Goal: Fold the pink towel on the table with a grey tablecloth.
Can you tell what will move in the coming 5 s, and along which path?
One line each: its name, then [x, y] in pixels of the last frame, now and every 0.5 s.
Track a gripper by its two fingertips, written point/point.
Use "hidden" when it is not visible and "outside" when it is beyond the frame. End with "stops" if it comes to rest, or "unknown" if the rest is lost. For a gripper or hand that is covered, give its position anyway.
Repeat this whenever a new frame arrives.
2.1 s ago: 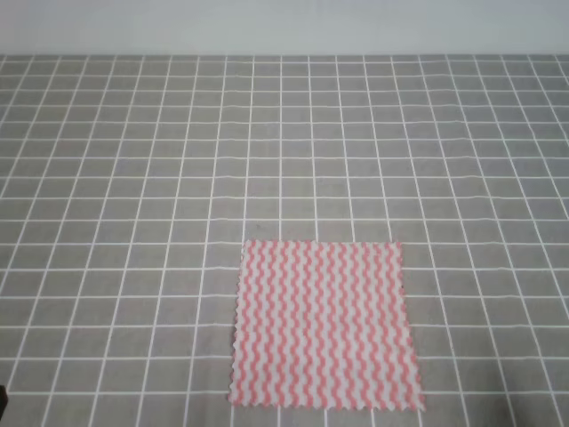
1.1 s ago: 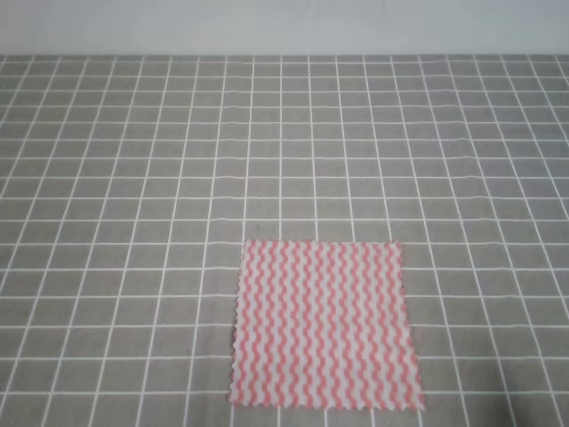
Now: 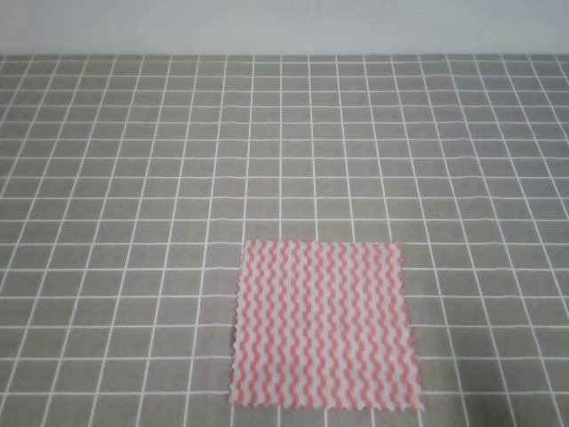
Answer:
pink and white wavy-striped towel: [324, 324] [324, 324] [324, 324] [324, 324] [324, 324] [324, 324] [324, 324] [324, 324] [324, 324] [323, 324] [317, 314]
left gripper: outside [42, 309]/[28, 375] [131, 282]/[126, 320] [180, 276]/[177, 314] [185, 283]/[180, 320] [188, 286]/[182, 324] [189, 286]/[182, 323] [189, 287]/[182, 324] [190, 288]/[183, 325] [191, 288]/[183, 334] [192, 292]/[202, 324]
right gripper: outside outside [523, 334]/[519, 350] [407, 344]/[404, 363] [416, 352]/[407, 381] [419, 356]/[407, 392] [415, 354]/[403, 390] [409, 355]/[397, 391] [402, 358]/[391, 393] [403, 349]/[398, 384] [389, 304]/[386, 336]

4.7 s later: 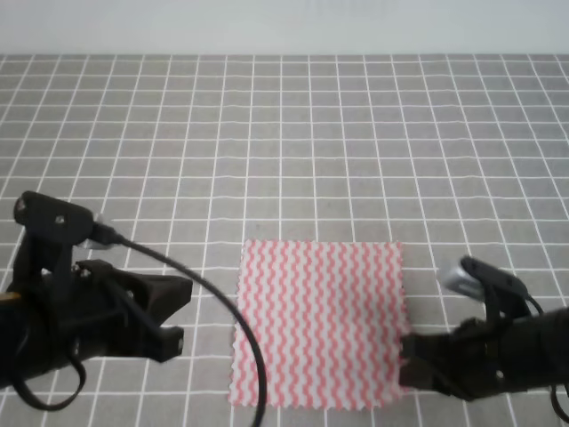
pink and white wavy-striped towel: [322, 324] [314, 308] [314, 303] [315, 299] [315, 299] [315, 298] [315, 298] [315, 297] [315, 296] [317, 292] [318, 288]
left gripper: [191, 288]/[182, 340] [193, 294]/[215, 314] [219, 325]/[236, 356] [239, 350]/[252, 390] [236, 356]/[248, 394] [235, 352]/[246, 387] [234, 349]/[245, 382] [238, 346]/[248, 379] [240, 340]/[251, 371] [242, 320]/[251, 340] [244, 300]/[251, 309]
right gripper: [403, 342]/[400, 378] [380, 278]/[376, 308] [373, 265]/[371, 294] [368, 254]/[367, 284] [368, 254]/[367, 284] [368, 255]/[367, 284] [368, 255]/[367, 284] [368, 255]/[367, 283] [368, 254]/[368, 282] [370, 251]/[370, 279] [371, 248]/[373, 275]

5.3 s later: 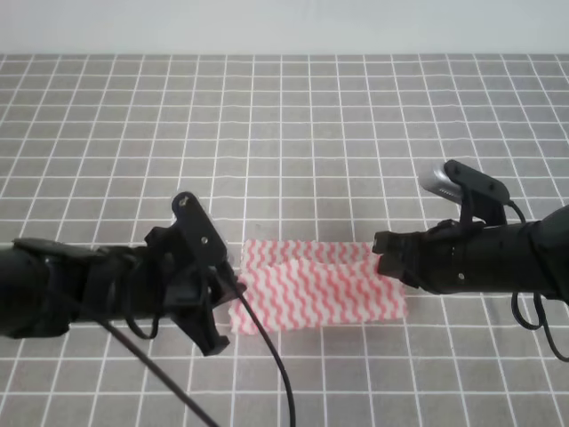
left gripper: [240, 283]/[245, 289] [247, 274]/[250, 280] [249, 267]/[251, 273] [250, 265]/[252, 271] [250, 266]/[252, 273] [250, 256]/[251, 262] [250, 252]/[252, 257] [248, 252]/[249, 257] [251, 227]/[248, 237] [265, 256]/[269, 263] [267, 256]/[270, 263]
right gripper: [375, 242]/[379, 267] [383, 240]/[389, 266] [387, 241]/[394, 268] [388, 240]/[396, 268] [384, 235]/[392, 262] [380, 231]/[388, 260] [382, 231]/[391, 261] [380, 234]/[389, 264] [380, 233]/[388, 265] [380, 232]/[387, 264] [382, 208]/[384, 234]

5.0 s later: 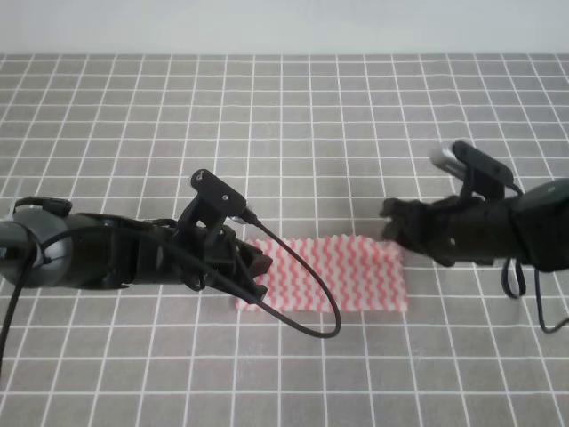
left gripper: [267, 256]/[270, 263] [267, 256]/[270, 263] [267, 256]/[270, 263] [257, 214]/[255, 225] [260, 238]/[260, 250] [277, 260]/[274, 272] [274, 275]/[270, 288] [273, 270]/[268, 284] [276, 253]/[272, 265] [260, 245]/[258, 258] [257, 256]/[254, 270]
right gripper: [382, 208]/[384, 234] [350, 205]/[349, 235] [375, 209]/[380, 239] [378, 202]/[380, 226] [406, 226]/[411, 253] [403, 221]/[409, 248] [397, 218]/[404, 246] [395, 217]/[401, 247] [394, 218]/[400, 248] [394, 218]/[403, 250] [393, 224]/[402, 259]

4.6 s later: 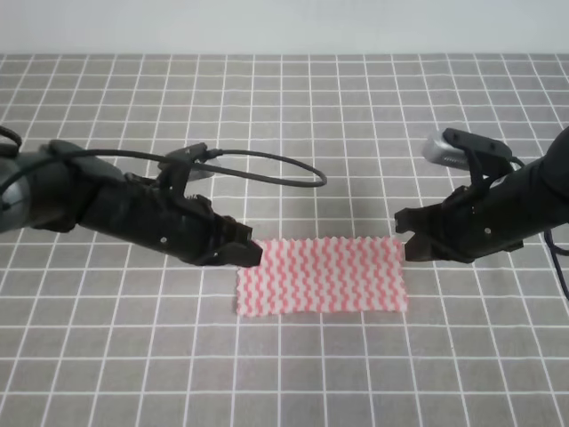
pink and white wavy-striped towel: [321, 276] [321, 276] [321, 276] [321, 276] [321, 276] [321, 276] [320, 276] [319, 275] [303, 275] [290, 276] [285, 277]
left gripper: [260, 249]/[258, 262] [256, 258]/[253, 272] [252, 265]/[249, 279] stops
right gripper: [396, 221]/[406, 254] [393, 225]/[401, 260] [389, 228]/[395, 265] [383, 228]/[387, 263] [383, 230]/[386, 266] [382, 230]/[386, 268] [380, 229]/[385, 268] [375, 223]/[382, 262] [328, 217]/[333, 254] [290, 217]/[295, 253] [266, 228]/[272, 264]

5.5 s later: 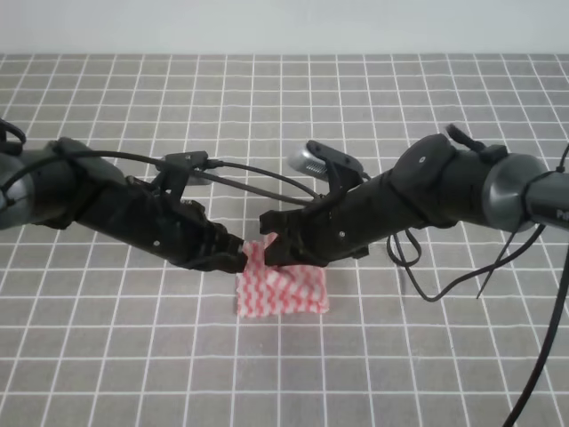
pink and white wavy-striped towel: [283, 276] [281, 276] [281, 276] [281, 277] [281, 278] [281, 278] [281, 278] [276, 279] [272, 279] [269, 279] [267, 278]
left gripper: [246, 255]/[243, 270] [238, 251]/[235, 266] [235, 250]/[232, 264] [235, 249]/[231, 264] [235, 249]/[231, 263] [256, 246]/[251, 261] [282, 242]/[276, 259] [269, 268]/[255, 291] [267, 259]/[253, 283] [265, 250]/[252, 276] [264, 245]/[251, 271]
right gripper: [260, 222]/[266, 259] [257, 224]/[261, 259] [254, 226]/[255, 262] [251, 230]/[248, 267] [249, 233]/[242, 271] [271, 232]/[266, 274] [300, 231]/[302, 278] [301, 234]/[303, 279] [306, 229]/[311, 272] [311, 224]/[318, 264] [314, 221]/[323, 260]

